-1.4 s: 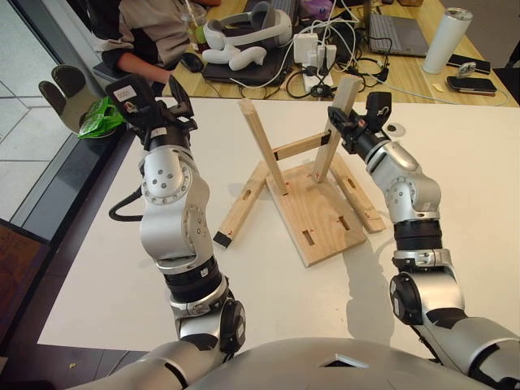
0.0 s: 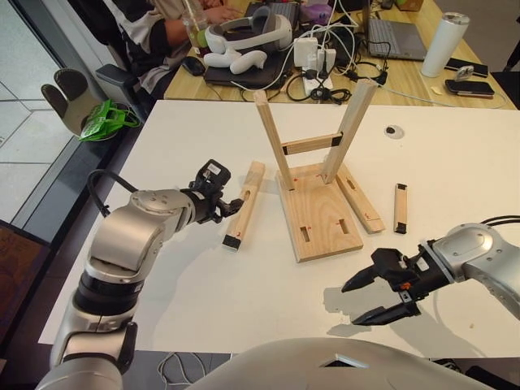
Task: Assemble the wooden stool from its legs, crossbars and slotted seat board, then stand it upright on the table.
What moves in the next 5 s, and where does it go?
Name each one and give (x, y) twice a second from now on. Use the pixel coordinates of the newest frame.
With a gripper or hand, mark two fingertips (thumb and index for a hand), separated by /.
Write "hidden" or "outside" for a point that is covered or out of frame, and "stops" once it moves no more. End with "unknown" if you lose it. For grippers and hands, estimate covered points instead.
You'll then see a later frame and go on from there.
wooden seat board with two legs and crossbar attached: (314, 177) (311, 171) (308, 164) (305, 160) (305, 160) (308, 160) (311, 160) stops
slotted wooden leg with black tip: (245, 206) (245, 205) (245, 205) (245, 204) (246, 203) (227, 177) (202, 145) (178, 114) (146, 12) (264, 34) (341, 180)
left gripper: (223, 196)/(243, 201) (224, 201)/(243, 206) (226, 207)/(242, 212) (229, 211)/(243, 215) (232, 211)/(246, 215) (213, 189)/(227, 194) (187, 161)/(202, 167) (161, 133)/(176, 141) (132, 7)/(167, 12) (227, 50)/(266, 69) (301, 188)/(319, 210)
right gripper: (352, 323)/(341, 291) (338, 242)/(339, 220) (324, 162)/(338, 148) (313, 114)/(335, 106) (307, 114)/(330, 107) (314, 105)/(337, 101) (324, 94)/(347, 93) (334, 84)/(357, 85) (339, 54)/(360, 59) (371, 94)/(387, 97) (417, 198)/(439, 197)
person's hand: (232, 9)/(243, 15) (234, 6)/(243, 11) (235, 3)/(243, 7) stops

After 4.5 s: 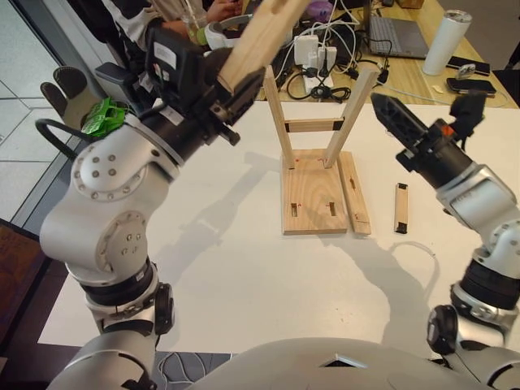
slotted wooden leg with black tip: (264, 34) (341, 180) (325, 183) (310, 187) (314, 187) (318, 187) (316, 192) (312, 198) (310, 204) (308, 208) (308, 208)
short wooden crossbar with black ends: (401, 208) (401, 208) (403, 207) (404, 206) (404, 207) (404, 208) (402, 172) (382, 145) (337, 144) (309, 142) (306, 140)
left gripper: (227, 50)/(266, 69) (301, 188)/(319, 210) (291, 191)/(307, 210) (281, 193)/(295, 209) (285, 191)/(299, 209) (289, 190)/(302, 209) (287, 193)/(300, 212) (288, 181)/(301, 196) (298, 143)/(310, 152) (302, 121)/(315, 125) (298, 120)/(311, 124)
right gripper: (371, 94)/(387, 97) (417, 198)/(439, 197) (403, 183)/(422, 183) (388, 168)/(405, 169) (392, 184)/(408, 183) (397, 199)/(410, 196) (395, 168)/(408, 165) (376, 143)/(389, 139) (330, 148)/(344, 137) (303, 152)/(317, 137) (302, 156)/(316, 138)

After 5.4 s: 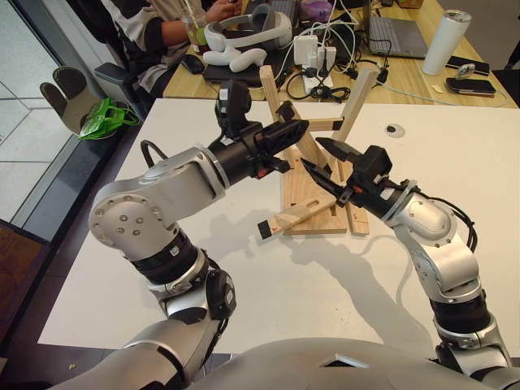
slotted wooden leg with black tip: (308, 208) (308, 208) (308, 208) (308, 209) (307, 210) (297, 203) (260, 202) (223, 194) (218, 194) stops
short wooden crossbar with black ends: (305, 139) (317, 171) (322, 187) (319, 191) (315, 192) (306, 180) (265, 176) (222, 171) (212, 170) stops
left gripper: (295, 119)/(309, 123) (316, 154)/(326, 163) (328, 172)/(335, 182) (328, 178)/(333, 188) (325, 180)/(328, 190) (313, 163)/(317, 175) (267, 158)/(274, 168) (218, 150)/(227, 158) (204, 150)/(214, 156) (188, 126)/(204, 129) (181, 77)/(201, 78)
right gripper: (301, 158)/(316, 138) (345, 127)/(364, 121) (361, 113)/(382, 113) (356, 116)/(377, 114) (356, 121)/(378, 119) (375, 129)/(401, 134) (379, 135)/(405, 142) (380, 137)/(406, 144) (379, 138)/(405, 144) (378, 137)/(404, 143) (373, 137)/(399, 143)

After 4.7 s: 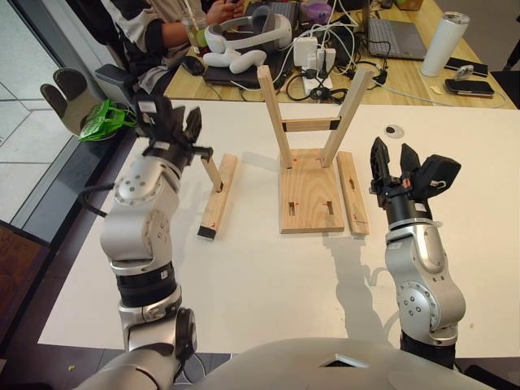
slotted wooden leg with black tip: (219, 197) (219, 197) (219, 194) (221, 194) (207, 190) (205, 190) (203, 189) (202, 189) (202, 189) (152, 80) (257, 35)
short wooden crossbar with black ends: (212, 171) (212, 171) (211, 168) (206, 177) (180, 182) (178, 183) (175, 183) (173, 184) (172, 185) (95, 55) (233, 6)
left gripper: (178, 107)/(197, 107) (184, 57)/(203, 59) (180, 80)/(201, 82) (227, 154)/(248, 157) (158, 163)/(176, 163) (167, 177)/(186, 178) (177, 192)/(195, 194) (183, 202)/(200, 205) (187, 209)/(201, 212) (124, 120)/(141, 127) (174, 57)/(192, 52)
right gripper: (378, 136)/(404, 143) (370, 137)/(396, 143) (368, 138)/(395, 143) (371, 140)/(397, 145) (370, 141)/(397, 145) (370, 141)/(397, 146) (370, 142)/(397, 146) (370, 141)/(396, 145) (370, 139)/(396, 143) (372, 118)/(395, 125) (393, 30)/(371, 70)

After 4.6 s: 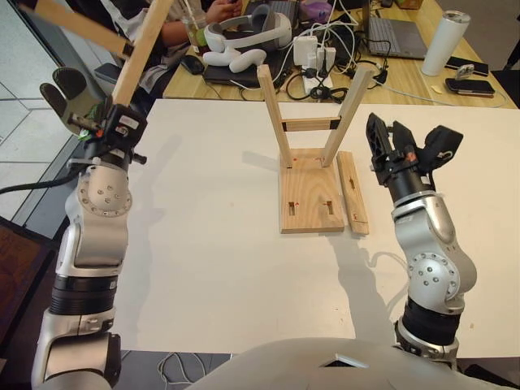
slotted wooden leg with black tip: (140, 53) (286, 31) (302, 46) (319, 67) (339, 97) (359, 128) (368, 152) (364, 162) (364, 163) (365, 166) (357, 162)
short wooden crossbar with black ends: (75, 24) (272, 1) (290, 9) (304, 33) (312, 78) (320, 123) (324, 158) (319, 170) (318, 173) (321, 177) (315, 170)
left gripper: (108, 97)/(127, 106) (191, 47)/(208, 38) (210, 61)/(228, 53) (208, 76)/(229, 71) (174, 92)/(201, 92) (141, 109)/(174, 113) (121, 109)/(157, 114) (118, 104)/(156, 110) (116, 108)/(153, 113) (113, 112)/(150, 116) (114, 113)/(151, 118)
right gripper: (372, 113)/(395, 121) (398, 9)/(365, 58) (398, 6)/(375, 47) (397, 19)/(387, 51) (396, 53)/(399, 76) (394, 88)/(411, 102) (385, 118)/(410, 125) (374, 130)/(400, 136) (372, 133)/(399, 137) (371, 141)/(397, 143) (360, 136)/(384, 138)

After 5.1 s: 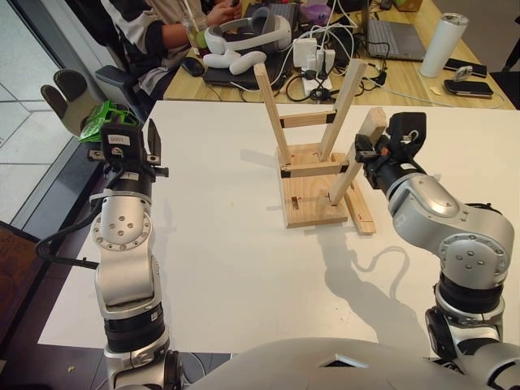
slotted wooden leg: (354, 193) (354, 193) (354, 193) (353, 193) (369, 172) (413, 122) (405, 55) (333, 15) (299, 21) (265, 27) (258, 34)
left gripper: (115, 114)/(151, 119) (105, 122)/(141, 124) (148, 149)/(179, 147) (162, 156)/(191, 154) (154, 147)/(184, 144) (112, 113)/(145, 109) (122, 70)/(155, 63) (193, 50)/(225, 41) (210, 57)/(245, 54) (227, 63)/(264, 66) (234, 72)/(272, 79)
right gripper: (357, 135)/(382, 136) (397, 117)/(448, 108) (358, 203)/(392, 205) (356, 213)/(382, 210) (372, 188)/(394, 183) (417, 108)/(440, 107) (418, 0)/(448, 0) outside outside outside outside

